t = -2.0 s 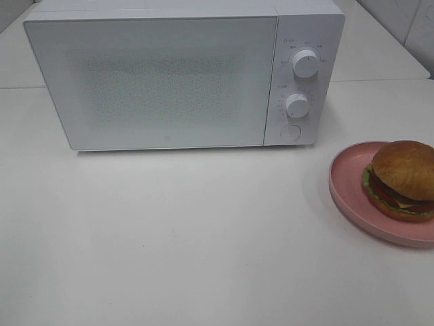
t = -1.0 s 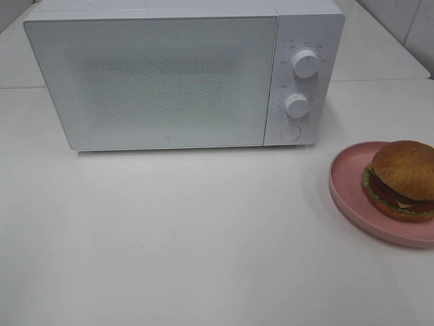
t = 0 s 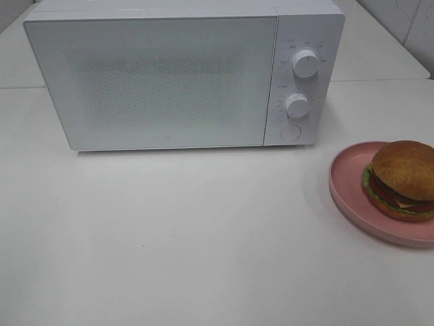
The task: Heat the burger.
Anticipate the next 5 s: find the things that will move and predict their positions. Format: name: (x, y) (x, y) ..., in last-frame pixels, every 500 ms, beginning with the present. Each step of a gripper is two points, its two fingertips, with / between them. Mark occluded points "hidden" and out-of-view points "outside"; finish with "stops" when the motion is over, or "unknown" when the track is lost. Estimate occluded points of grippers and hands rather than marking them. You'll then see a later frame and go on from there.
right gripper: outside outside outside outside outside (379, 104)/(380, 98) (308, 128)/(309, 122) (282, 127)/(284, 123) (277, 131)/(279, 128) (283, 128)/(285, 126) (284, 132)/(286, 130)

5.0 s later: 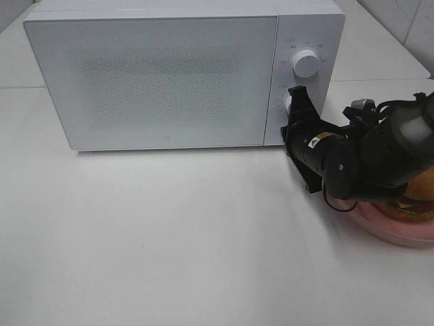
white microwave door: (159, 83) (159, 83) (159, 83) (154, 100) (132, 126) (100, 151) (94, 156) stops
right gripper: (284, 132)/(286, 130) (286, 134)/(288, 131) (286, 134)/(289, 131) (285, 134)/(287, 131) (276, 135)/(279, 132) (264, 138)/(266, 134) (252, 150)/(253, 145) (240, 165)/(239, 158) (271, 180)/(289, 168) (302, 195)/(339, 178) (315, 207)/(359, 190)

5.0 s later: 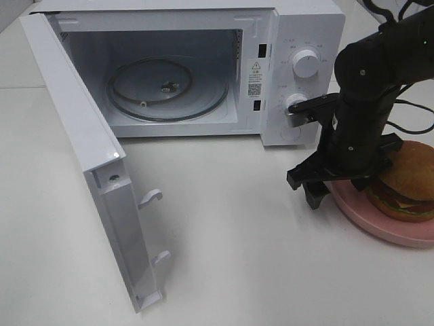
pink plate: (395, 194) (399, 193) (394, 189) (378, 184) (352, 178) (325, 172) (285, 168) (228, 166) (201, 159) (199, 141) (194, 147)
burger: (403, 181) (406, 180) (401, 173) (384, 163) (353, 153) (322, 144) (283, 137) (232, 133) (200, 130) (201, 110) (194, 119)
right gripper: (315, 207)/(359, 190) (317, 218)/(351, 201) (334, 214)/(348, 202) (330, 212)/(338, 200) (310, 208)/(316, 195) (290, 203)/(294, 190) (271, 199)/(273, 185) (252, 197)/(254, 182) (234, 190)/(235, 175) (231, 173)/(232, 158) (230, 175)/(231, 161)

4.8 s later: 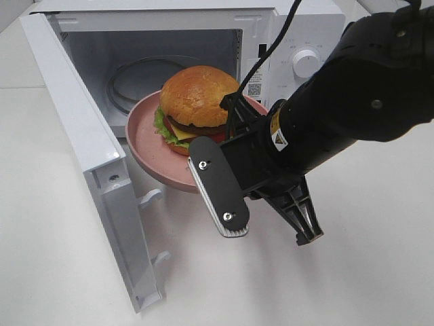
pink plate: (199, 141) (187, 158) (170, 130) (158, 115) (170, 104) (182, 94) (183, 92) (181, 93) (182, 96) stops
burger: (199, 111) (185, 131) (171, 109) (159, 94) (171, 84) (183, 73) (185, 72) (184, 74) stops
right gripper: (234, 171)/(235, 156) (224, 182)/(225, 168) (202, 153)/(203, 141) (184, 139)/(186, 128) (185, 127)/(187, 118) (186, 116)/(188, 107) (181, 125)/(195, 107) (175, 139)/(202, 108) (165, 143)/(198, 114) (162, 146)/(201, 120) (162, 147)/(207, 126)

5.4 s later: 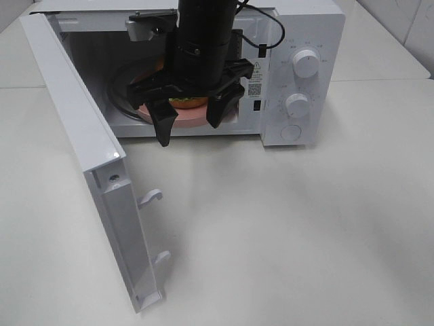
right gripper: (164, 145)/(214, 126) (259, 136)/(315, 118) (329, 130)/(389, 113) outside outside outside outside outside outside outside outside

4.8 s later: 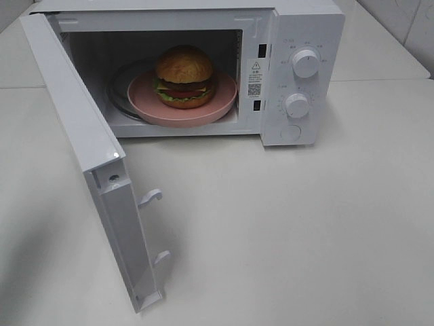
white microwave door: (94, 156) (94, 156) (137, 121) (159, 86) stops
left gripper: outside (47, 136)/(47, 129) (92, 126)/(93, 120) (149, 112)/(151, 106) (192, 105)/(194, 99) (228, 106)/(231, 100) (206, 103)/(212, 94) (129, 82)/(141, 63) outside outside outside

